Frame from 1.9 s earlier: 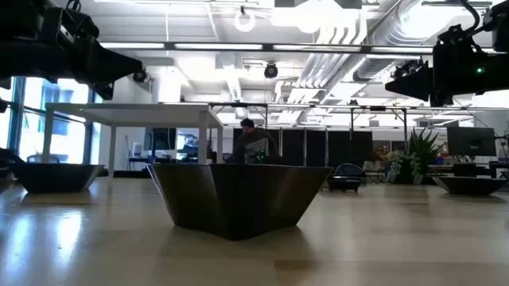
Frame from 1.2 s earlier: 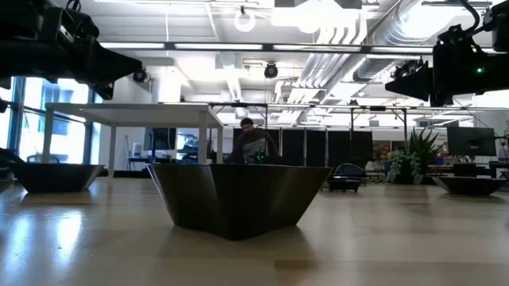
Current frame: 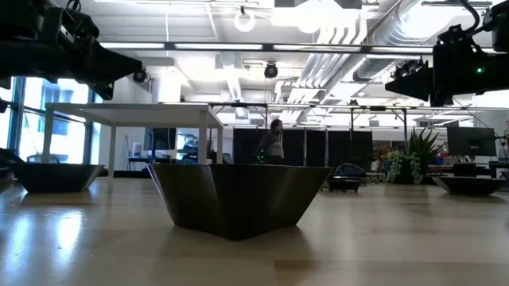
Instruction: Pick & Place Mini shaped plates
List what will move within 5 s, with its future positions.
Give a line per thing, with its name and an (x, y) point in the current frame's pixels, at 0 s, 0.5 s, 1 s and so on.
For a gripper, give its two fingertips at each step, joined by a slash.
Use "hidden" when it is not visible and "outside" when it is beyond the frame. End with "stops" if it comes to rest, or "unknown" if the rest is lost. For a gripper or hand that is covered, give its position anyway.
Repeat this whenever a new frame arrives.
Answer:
robot's left gripper: (142, 66)/(142, 66) (142, 64)/(142, 64) (143, 66)/(143, 66) (145, 85)/(145, 85) (161, 93)/(161, 93) (88, 122)/(87, 121) (43, 152)/(36, 146) (45, 166)/(42, 165) (37, 181)/(35, 181) (64, 153)/(64, 153) (48, 146)/(48, 145)
robot's right gripper: (386, 87)/(386, 88) (386, 88)/(386, 88) (386, 88)/(386, 88) (386, 88)/(386, 88) (386, 87)/(386, 87) (386, 80)/(386, 81) (388, 64)/(388, 64) (390, 65)/(390, 65) (391, 69)/(391, 69) stops

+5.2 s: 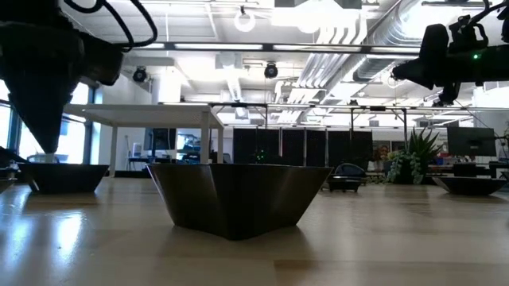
black faceted bowl: (64, 178) (64, 178) (99, 116) (141, 102) (185, 98) hidden hidden hidden hidden hidden hidden
robot's left gripper: (49, 154)/(50, 152) (56, 173)/(57, 173) (80, 104)/(80, 103) (172, 11)/(172, 11) (196, 79)/(196, 79) (195, 101)/(195, 101) (201, 96)/(204, 96) (223, 28)/(223, 28) (219, 45)/(219, 45) (210, 56)/(210, 56) (210, 58)/(210, 58)
robot's right gripper: (393, 71)/(393, 72) (392, 74)/(392, 74) (392, 74)/(392, 74) (391, 75)/(391, 75) (391, 74)/(391, 74) (391, 74)/(391, 74) (391, 74)/(391, 74) (384, 62)/(384, 62) (354, 87)/(356, 90) (358, 155)/(364, 159) (344, 179)/(350, 184)

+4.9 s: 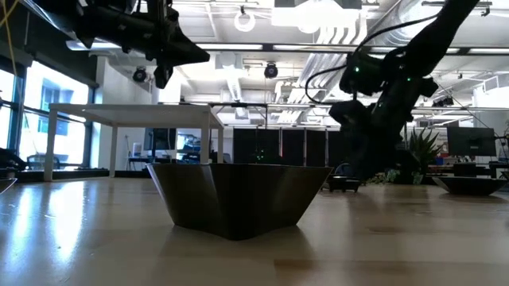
small shallow black plate: (344, 184) (341, 184) (339, 185) (318, 153) (298, 122) (275, 84) (266, 67) (262, 60) (254, 51) (202, 58) (185, 82)
robot's left gripper: (210, 58)/(210, 58) (207, 65)/(207, 65) (206, 66)/(206, 66) (206, 67)/(206, 67) (206, 66)/(206, 66) (216, 60)/(218, 51) (241, 46)/(245, 39) (248, 57)/(253, 51) (247, 53)/(248, 53) (191, 58)/(191, 58) (170, 83)/(171, 83)
robot's right gripper: (348, 180)/(354, 184) (344, 180)/(344, 180) (340, 177)/(346, 182) (338, 183)/(339, 184) (324, 144)/(324, 144) (286, 67)/(286, 67) (279, 59)/(279, 59) (275, 54)/(275, 54) (272, 49)/(273, 51) stops

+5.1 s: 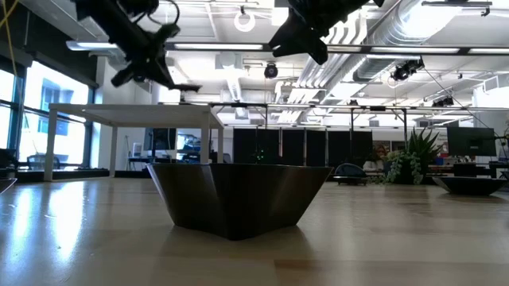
small shallow black plate: (184, 87) (181, 95) (180, 102) (182, 102) (182, 102) (178, 102) (177, 102) (177, 102) (170, 97) (151, 95) hidden
robot's left gripper: (174, 90)/(174, 90) (170, 103)/(170, 103) (170, 103)/(175, 99) (179, 78)/(180, 77) (190, 101)/(190, 101) (181, 108)/(181, 108) (162, 98)/(167, 95) (166, 109)/(171, 106) (165, 98)/(166, 98) (136, 91)/(136, 91) (135, 101)/(135, 101)

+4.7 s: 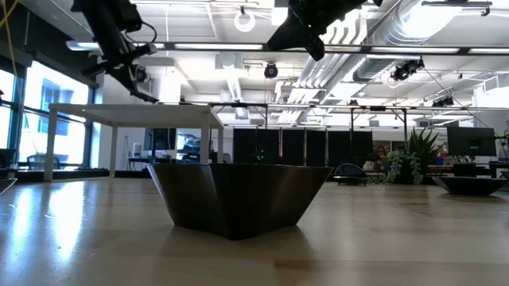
robot's left gripper: (136, 94)/(136, 94) (135, 105)/(135, 105) (133, 106)/(136, 105) (135, 86)/(135, 86) (168, 55)/(168, 55) (173, 76)/(173, 76) (168, 142)/(171, 139) (183, 174)/(193, 167) (193, 182)/(199, 177) (200, 175)/(201, 174) (208, 166)/(215, 160)
robot's right gripper: (269, 46)/(270, 48) (269, 45)/(270, 47) (269, 45)/(270, 48) (270, 46)/(271, 48) (299, 52)/(299, 52) (310, 67)/(310, 67) (311, 60)/(311, 61) stops

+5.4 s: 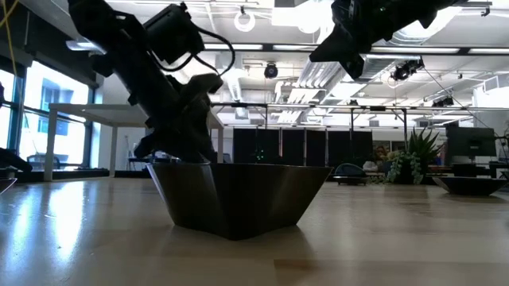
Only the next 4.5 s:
rounded black bowl: hidden hidden hidden hidden hidden hidden (225, 108) (194, 63) (173, 84) (179, 95)
robot's left gripper: (206, 172)/(214, 165) (207, 180)/(214, 174) (207, 179)/(207, 178) (193, 185)/(194, 185) (192, 187)/(199, 180) (198, 181)/(198, 181) (206, 118)/(206, 118) (173, 75)/(173, 75) (150, 86)/(150, 86) (158, 96)/(159, 96)

